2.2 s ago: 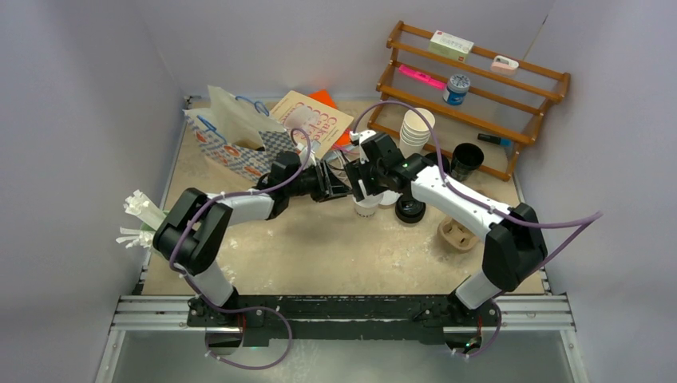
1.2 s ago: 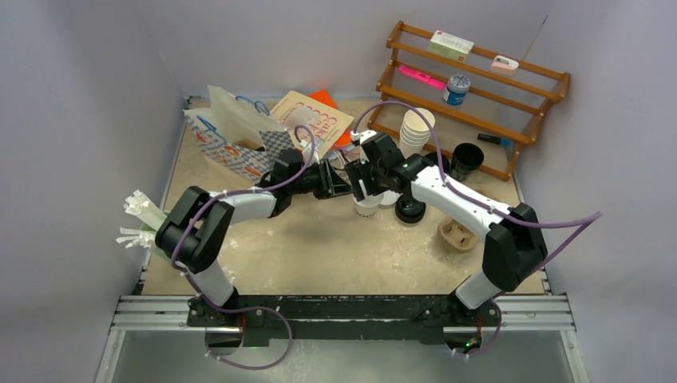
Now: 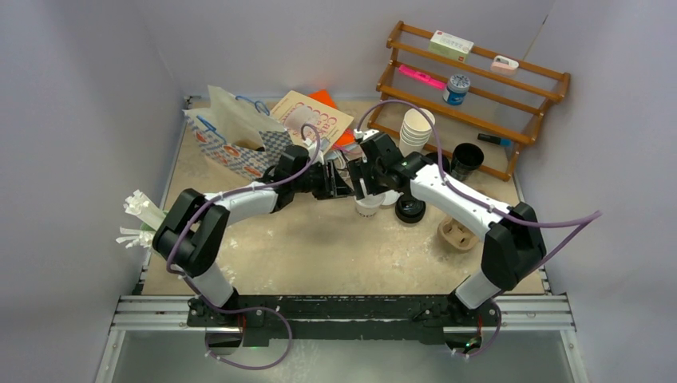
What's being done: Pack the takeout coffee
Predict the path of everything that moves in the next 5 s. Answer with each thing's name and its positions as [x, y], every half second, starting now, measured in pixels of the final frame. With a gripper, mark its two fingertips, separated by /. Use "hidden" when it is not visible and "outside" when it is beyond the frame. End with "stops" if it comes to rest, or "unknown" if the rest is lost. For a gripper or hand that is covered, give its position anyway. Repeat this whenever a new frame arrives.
robot's left gripper: [347, 194]/[353, 193] [341, 192]/[350, 191] [346, 195]/[354, 194] [352, 197]/[357, 195] [353, 198]/[356, 197] [353, 198]/[356, 197] [354, 198]/[357, 197] [355, 183]/[361, 182] [333, 152]/[342, 151] [283, 127]/[310, 121] [258, 122]/[289, 113]

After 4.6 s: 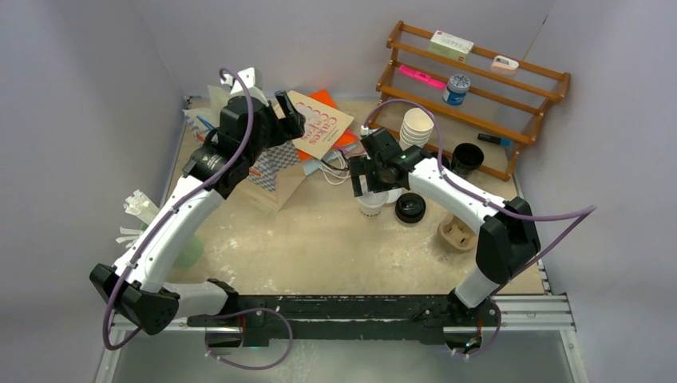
checkered paper bag: [250, 150] [250, 150] [250, 150] [250, 150] [250, 150] [250, 150] [250, 150] [250, 150] [253, 151] [271, 163] [296, 188]
white lidded coffee cup: [370, 203] [371, 202] [372, 201] [372, 201] [372, 201] [372, 201] [369, 194] [365, 184] [363, 174] [362, 157] [360, 135]
brown pulp cup carrier: hidden hidden hidden hidden hidden hidden hidden [254, 152] [255, 154] [269, 169] [294, 194]
robot's left gripper: [274, 125]/[302, 117] [256, 122]/[286, 114] [245, 122]/[277, 114] [243, 125]/[275, 117] [242, 125]/[274, 117] [242, 125]/[274, 117] [232, 142]/[266, 132] [199, 151]/[229, 131] [222, 154]/[240, 139] [243, 158]/[244, 158] [257, 203]/[278, 190]
robot's right gripper: [358, 192]/[387, 186] [359, 192]/[387, 186] [361, 189]/[390, 182] [361, 188]/[390, 181] [361, 190]/[388, 182] [362, 190]/[387, 184] [361, 186]/[385, 181] [356, 172]/[381, 167] [354, 167]/[379, 162] [352, 152]/[377, 148] [354, 126]/[381, 121]

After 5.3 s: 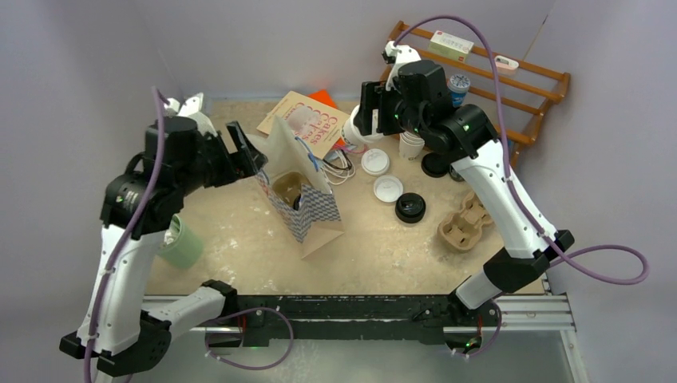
checkered paper bag: [299, 188] [297, 188] [296, 189] [295, 193] [300, 203] [314, 214] [322, 207] [327, 195] [328, 187] [328, 191] [337, 199]
white lidded coffee cup: [362, 126] [363, 123] [354, 120] [317, 126] [298, 145] [305, 166] [325, 180] [350, 196] [366, 212] [327, 208] [330, 191]
black lidded coffee cup: [303, 205] [303, 205] [303, 205] [304, 206] [312, 212] [332, 226] [345, 219] [350, 208] [346, 200] hidden [358, 210]
brown pulp cup carrier: [296, 197] [296, 197] [296, 197] [297, 198] [302, 205] [318, 220] [326, 214] [331, 204] [333, 200] hidden [343, 210]
robot's left gripper: [237, 167]/[266, 158] [243, 119]/[277, 122] [256, 126]/[282, 137] [267, 139]/[270, 141] [275, 157]/[276, 156] [288, 174]/[289, 173] [295, 159]/[296, 159] [297, 148]/[298, 148] [299, 141]/[300, 141] [317, 135]/[317, 135] [324, 144]/[324, 144]
robot's right gripper: [357, 119]/[385, 115] [359, 118]/[386, 114] [360, 114]/[386, 109] [316, 127]/[338, 115] [302, 139]/[324, 124] [309, 163]/[330, 146] [323, 183]/[344, 165] [342, 194]/[366, 177] [358, 213]/[381, 199] [310, 211]/[330, 193] [315, 184]/[338, 169]

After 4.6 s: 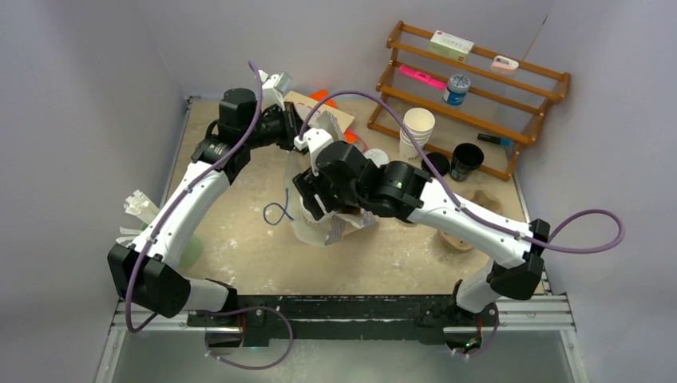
checkered paper bag: [328, 193] [340, 201] [346, 212] [343, 214] [339, 213] [336, 212] stops
white lidded coffee cup: [316, 207] [335, 184] [332, 189] [330, 192] [330, 190] [330, 191] [329, 193] stops
black lidded coffee cup: hidden [358, 210] [362, 217] [356, 221] [348, 223] [342, 223] stops
robot's left gripper: [321, 135]/[321, 136] [324, 147]/[325, 147] [321, 163]/[322, 163] [323, 152]/[324, 152] [342, 139]/[342, 139] [334, 144]/[335, 144] [335, 143]/[336, 143] [334, 144]/[335, 144] [334, 146]/[334, 146] [331, 147]/[332, 147] [324, 147]/[325, 147]
robot's right gripper: [306, 202]/[327, 185] [321, 178]/[344, 164] [322, 186]/[343, 173] [320, 191]/[340, 178] [317, 183]/[337, 170] [315, 187]/[335, 174] [314, 189]/[333, 177] [318, 187]/[337, 174] [318, 189]/[337, 176] [316, 192]/[335, 179] [315, 194]/[333, 182]

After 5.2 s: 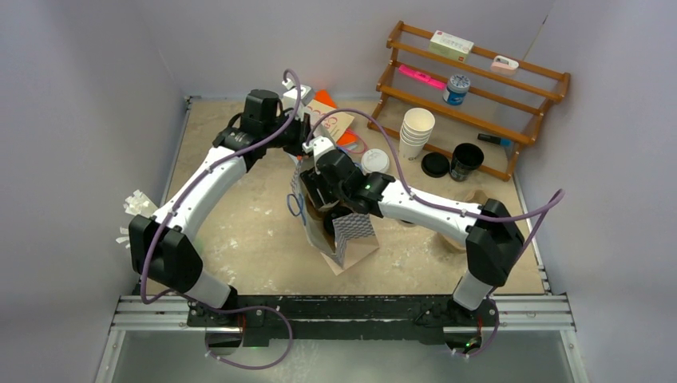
robot's left gripper: [319, 146]/[320, 146] [311, 146]/[311, 146] [301, 147]/[302, 148] stops

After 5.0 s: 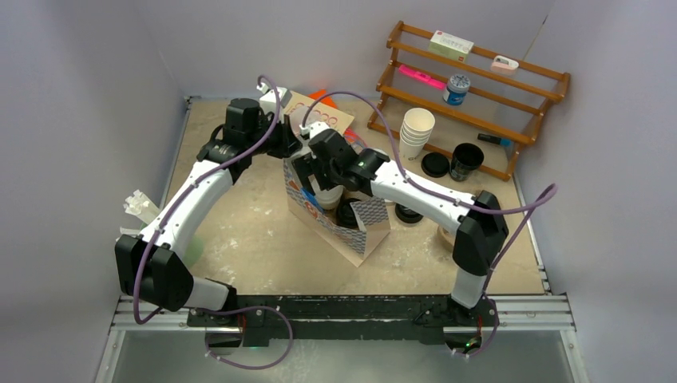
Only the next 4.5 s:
checkered paper bag: [336, 200] [331, 192] [307, 177] [300, 177] stops
white lidded coffee cup: [328, 195] [321, 189] [295, 175] [290, 176] stops
black lidded coffee cup: [349, 214] [350, 205] [329, 184] [324, 182] stops
robot's left gripper: [300, 144]/[301, 144] [290, 144]/[291, 144] [258, 140]/[259, 140] [208, 123]/[240, 119] [175, 175]/[200, 164] [138, 193]/[155, 181] [129, 186]/[141, 178] [133, 196]/[136, 193] [130, 183]/[131, 182] [129, 189]/[132, 186]
robot's right gripper: [307, 187]/[334, 172] [303, 162]/[331, 147] [312, 131]/[345, 119] [326, 130]/[361, 121] [335, 135]/[371, 126] [329, 147]/[363, 136] [321, 155]/[353, 141] stops

